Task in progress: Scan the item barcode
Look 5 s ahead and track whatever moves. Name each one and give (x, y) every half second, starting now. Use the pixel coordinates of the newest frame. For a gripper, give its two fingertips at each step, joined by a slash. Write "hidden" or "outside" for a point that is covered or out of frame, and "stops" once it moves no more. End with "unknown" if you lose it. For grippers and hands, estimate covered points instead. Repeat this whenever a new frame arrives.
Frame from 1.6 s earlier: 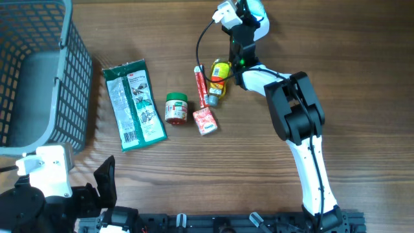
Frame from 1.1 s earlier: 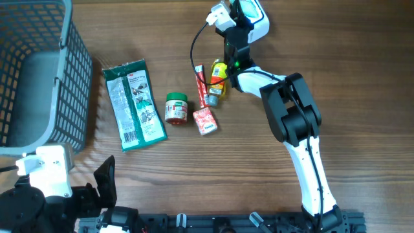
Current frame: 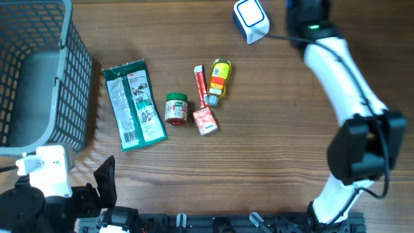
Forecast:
light teal wipes packet: hidden hidden (359, 79) (363, 82) (367, 84) stops
yellow bottle with grey cap: (219, 81) (219, 81) (219, 81) (219, 81) (219, 81) (219, 81) (219, 81) (221, 82) (224, 82) (227, 82) (230, 83)
robot's right gripper: (316, 1)/(318, 1) (356, 64)/(357, 65) (357, 68)/(373, 78) (302, 37)/(321, 42) (206, 83)/(228, 87) (202, 86)/(229, 92) (203, 82)/(227, 87) (210, 87)/(227, 89) (217, 87)/(239, 91) (218, 90)/(244, 92) (225, 92)/(248, 92)

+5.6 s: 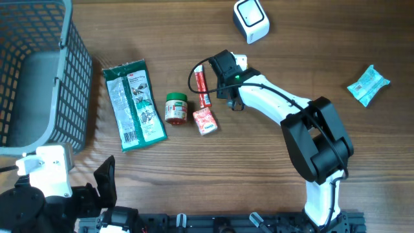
yellow bottle with grey cap: (230, 82) hidden hidden hidden hidden (219, 102) (222, 100) (225, 97) (228, 95) (239, 91) (242, 95)
robot's right gripper: (225, 88)/(242, 88) (231, 82)/(251, 80) (237, 88)/(258, 79) (219, 59)/(238, 55) (222, 71)/(240, 71) (210, 107)/(228, 106) (210, 108)/(229, 107) (217, 101)/(244, 100) (221, 101)/(236, 100) (230, 101)/(247, 96) (243, 115)/(257, 99)

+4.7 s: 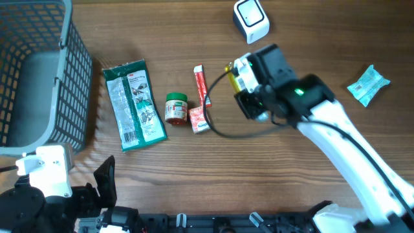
yellow bottle with grey cap: (245, 89) (240, 100) (270, 45) (270, 29) (262, 23) (265, 18) (264, 13) (264, 11) (269, 11) (254, 21) (224, 36)
robot's right gripper: (239, 102)/(256, 89) (239, 118)/(251, 101) (261, 59)/(282, 50) (275, 12)/(282, 2) (274, 29)/(271, 14) (279, 24)/(277, 10) (270, 13)/outside (272, 17)/(273, 2) (274, 16)/(276, 2) (268, 24)/(278, 14) (218, 49)/(233, 39)

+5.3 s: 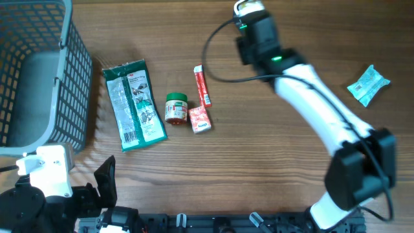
yellow bottle with grey cap: hidden (328, 57) (382, 90) (394, 106) (391, 115) stops
red stick sachet: (202, 86) (202, 86) (202, 86) (202, 86) (202, 86) (202, 86) (202, 86) (202, 86) (202, 86) (215, 88) (231, 91)
robot's right gripper: (246, 41)/(265, 34) (337, 60)/(356, 66) (379, 90)/(396, 101) (382, 109)/(398, 121) (380, 106)/(400, 123) (381, 90)/(404, 109) (273, 43)/(300, 40) (197, 69)/(214, 61) (190, 73)/(205, 66) (195, 78)/(203, 74) (233, 72)/(233, 72)

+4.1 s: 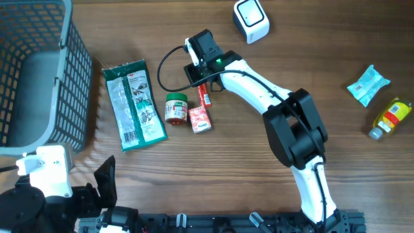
red stick sachet: (202, 86) (218, 89) (234, 91) (247, 97) (246, 113) (246, 113) (246, 113) (246, 113) (244, 110) (238, 97) (239, 80)
robot's right gripper: (189, 75)/(203, 67) (197, 77)/(200, 75) (243, 64)/(243, 65) (255, 97)/(255, 97) (246, 98)/(265, 118) (238, 81)/(264, 58) (245, 109)/(238, 77) (254, 120)/(244, 96) (244, 112)/(241, 101) (238, 102)/(238, 102) (240, 85)/(240, 84)

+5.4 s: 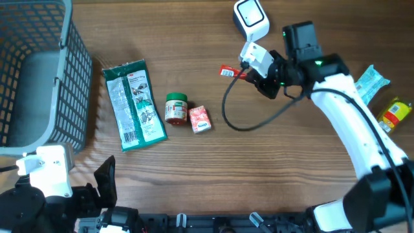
red stick sachet: (245, 76) (269, 49) (293, 22) (279, 17) (268, 24) (266, 25) (269, 22) (267, 20) (265, 19) (263, 20) hidden
robot's right gripper: (246, 78)/(246, 78) (235, 83)/(235, 82) (290, 14)/(291, 14) (278, 12)/(278, 11) (269, 28)/(269, 27) (266, 27)/(266, 27) (271, 23)/(271, 23) (262, 16)/(262, 16) (262, 16)/(261, 15) (277, 14)/(277, 14) (228, 47)/(228, 47)

